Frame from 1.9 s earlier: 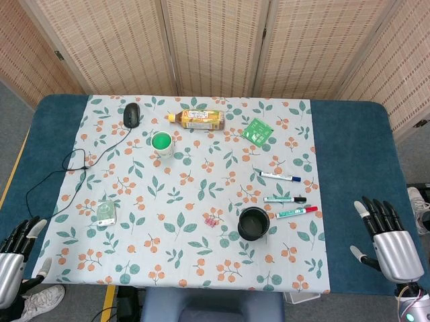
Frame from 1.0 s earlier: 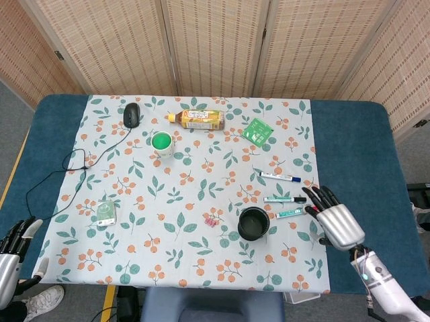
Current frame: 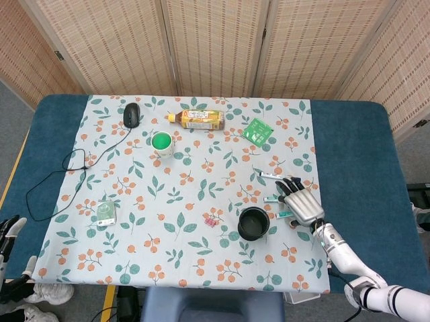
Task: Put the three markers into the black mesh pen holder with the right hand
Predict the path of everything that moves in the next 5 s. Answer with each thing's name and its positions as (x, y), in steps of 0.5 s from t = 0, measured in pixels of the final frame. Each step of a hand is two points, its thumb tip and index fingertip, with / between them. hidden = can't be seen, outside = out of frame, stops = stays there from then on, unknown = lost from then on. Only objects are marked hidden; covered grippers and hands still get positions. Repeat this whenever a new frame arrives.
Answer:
teal marker with red cap: (297, 212) (297, 212) (297, 213) (296, 205) (273, 201) (247, 218) (251, 223) stops
right robot hand: (288, 220)/(281, 205) (287, 220)/(281, 207) (286, 219)/(283, 210) (284, 211)/(284, 204) (259, 212)/(264, 204) (239, 228)/(243, 220) (241, 229)/(245, 221) (263, 220)/(258, 179) (286, 205)/(280, 186) (277, 207)/(273, 193) (276, 205)/(271, 193)

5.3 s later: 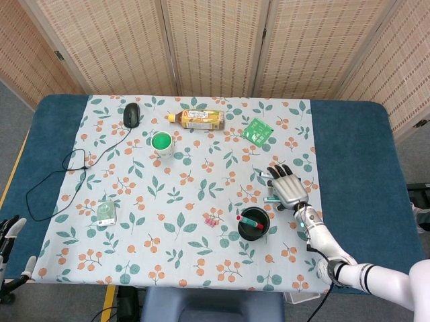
teal marker with black cap: (285, 199) (285, 199) (284, 199) (276, 195) (258, 204) (254, 217) (256, 223) (255, 223) (251, 217) stops
right robot hand: (275, 204)/(271, 193) (274, 203)/(272, 194) (273, 202)/(273, 194) (263, 198)/(265, 191) (243, 208)/(252, 205) (242, 224)/(253, 220) (246, 228)/(258, 223) (248, 227)/(258, 214) (265, 216)/(264, 172) (284, 187)/(281, 168) (275, 181)/(272, 169)

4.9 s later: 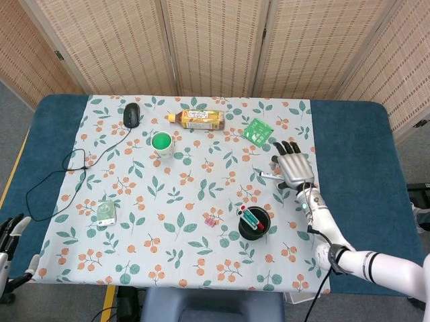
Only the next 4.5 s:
white marker with blue cap: (280, 176) (280, 176) (280, 176) (280, 176) (279, 175) (272, 173) (266, 191) (257, 210) (253, 220) (251, 229)
left robot hand: (37, 255)/(30, 217) (35, 254)/(27, 217) (32, 254)/(24, 216) (31, 254)/(23, 216) (30, 253)/(21, 216) (34, 253)/(26, 215) (36, 252)/(29, 215) (33, 253)/(25, 215) (29, 253)/(20, 215) (28, 252)/(17, 214)
right robot hand: (275, 181)/(272, 168) (273, 180)/(271, 170) (271, 179)/(269, 170) (270, 178)/(269, 171) (268, 177)/(268, 171) (259, 176)/(262, 169) (257, 194)/(258, 185) (248, 212)/(249, 203) (254, 219)/(256, 197) (277, 217)/(280, 164)

